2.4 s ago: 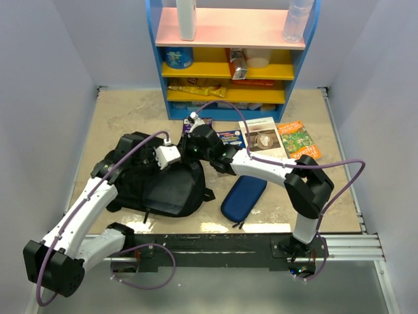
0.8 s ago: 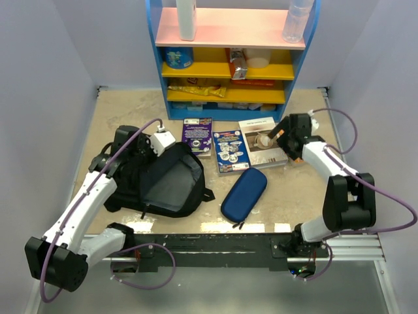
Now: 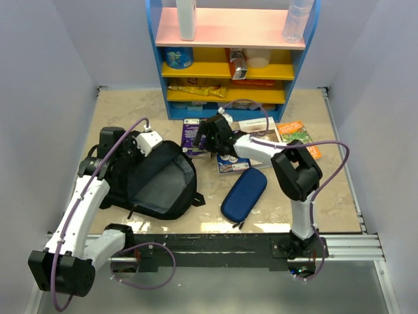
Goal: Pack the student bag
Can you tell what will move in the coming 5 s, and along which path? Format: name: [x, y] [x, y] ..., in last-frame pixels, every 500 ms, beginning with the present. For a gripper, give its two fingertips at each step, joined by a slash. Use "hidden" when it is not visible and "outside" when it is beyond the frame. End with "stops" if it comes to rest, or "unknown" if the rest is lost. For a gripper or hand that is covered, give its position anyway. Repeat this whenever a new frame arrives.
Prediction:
black backpack: [148, 180] [146, 180] [145, 179] [145, 179] [145, 179] [143, 177] [141, 174] [142, 172] [141, 173] [136, 172] [137, 174]
purple book: [196, 137] [194, 138] [192, 138] [192, 135] [201, 131] [196, 148] [181, 176] [166, 175] [159, 176] [144, 176] [141, 181]
left gripper: [135, 162]/[138, 160] [135, 162]/[138, 160] [134, 162]/[137, 160] [134, 162]/[137, 160] [134, 161]/[137, 159] [135, 158]/[139, 157] [137, 155]/[140, 153] [140, 153]/[143, 151] [141, 155]/[145, 153] stops
right gripper: [194, 145]/[209, 152] [194, 145]/[207, 152] [197, 144]/[205, 150] [202, 138]/[206, 143] [210, 133]/[213, 137] [206, 147]/[209, 152] [190, 170]/[193, 174] [176, 169]/[179, 173] [173, 171]/[177, 175] [156, 170]/[159, 175] [151, 174]/[156, 183]

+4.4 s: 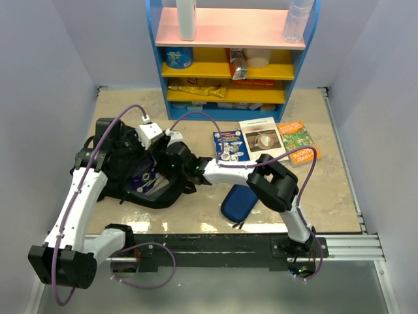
black backpack: [136, 171] [137, 175] [137, 174] [137, 175] [136, 177] [136, 180] [138, 179] stops
purple book: [145, 175] [140, 181] [143, 180] [144, 182] [145, 186] [152, 186] [160, 179] stops
right gripper: [157, 169]/[160, 173] [152, 175]/[156, 180] [153, 173]/[159, 186] [158, 178]/[162, 182] [156, 182]/[160, 185] [158, 173]/[161, 176] [165, 158]/[168, 162] [164, 169]/[170, 176] [159, 168]/[167, 176] [163, 168]/[167, 172] [166, 164]/[169, 168]

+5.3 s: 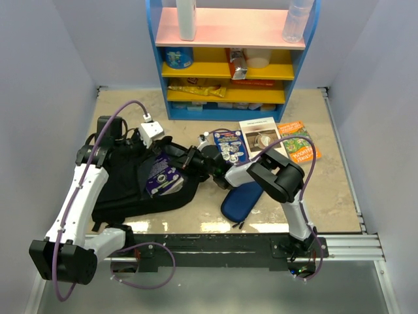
purple book: [161, 177] [145, 178] [143, 179] stops
right gripper: [168, 162]/[170, 165] [157, 158]/[161, 163] [162, 166]/[165, 170] [161, 172]/[165, 176] [181, 147]/[192, 153] [245, 129]/[262, 145] [288, 136]/[305, 162] [292, 142]/[308, 168] [294, 139]/[307, 165] [293, 135]/[306, 161] [297, 129]/[309, 155]

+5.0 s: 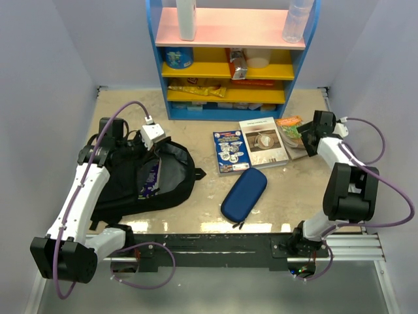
orange and green book: [295, 136] [295, 136] [290, 132] [263, 106] [211, 137] [184, 156] [181, 166] [182, 169] [182, 168] [183, 162] [171, 162]
right gripper: [297, 129]/[309, 155] [299, 137]/[308, 157] [297, 138]/[303, 152] [277, 108]/[282, 121] [225, 127]/[232, 136] [197, 142]/[204, 148] [194, 154]/[208, 161] [197, 159]/[215, 164] [197, 162]/[211, 167] [198, 158]/[210, 164] [185, 156]/[198, 163]

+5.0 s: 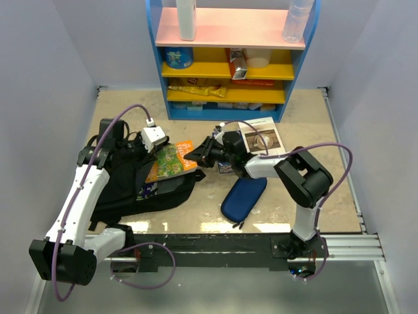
orange and green book: [170, 162] [151, 177] [143, 181] [139, 183] [135, 184] stops
blue book: [231, 152] [231, 152] [231, 152] [231, 152] [231, 152] [231, 152] [231, 152] [229, 150] [228, 146] [225, 141] [224, 141]
right gripper: [184, 156]/[197, 163] [160, 170]/[171, 174] [164, 172]/[173, 175] [165, 174]/[173, 177] [185, 154]/[200, 162] [204, 160]/[221, 172] [220, 166]/[237, 180] [220, 160]/[241, 178] [220, 152]/[243, 173] [219, 144]/[242, 166] [218, 143]/[240, 165]

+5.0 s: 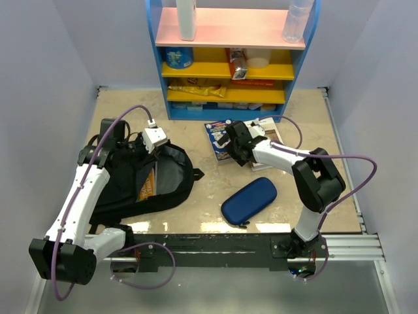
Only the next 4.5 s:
blue book: [224, 141] [224, 140] [224, 139] [224, 138] [227, 136] [232, 133] [237, 129] [263, 135] [263, 138] [256, 140]
white book with coffee cup cover: [263, 143] [263, 143] [263, 143] [263, 143] [263, 143] [264, 143] [264, 143] [283, 147] [287, 148] [287, 148]
right gripper: [218, 143]/[240, 165] [218, 141]/[240, 164] [218, 139]/[240, 162] [220, 142]/[239, 163] [227, 142]/[241, 159] [237, 137]/[246, 150] [246, 132]/[252, 140] [275, 139]/[280, 147] [281, 143]/[289, 155] [275, 137]/[292, 159]

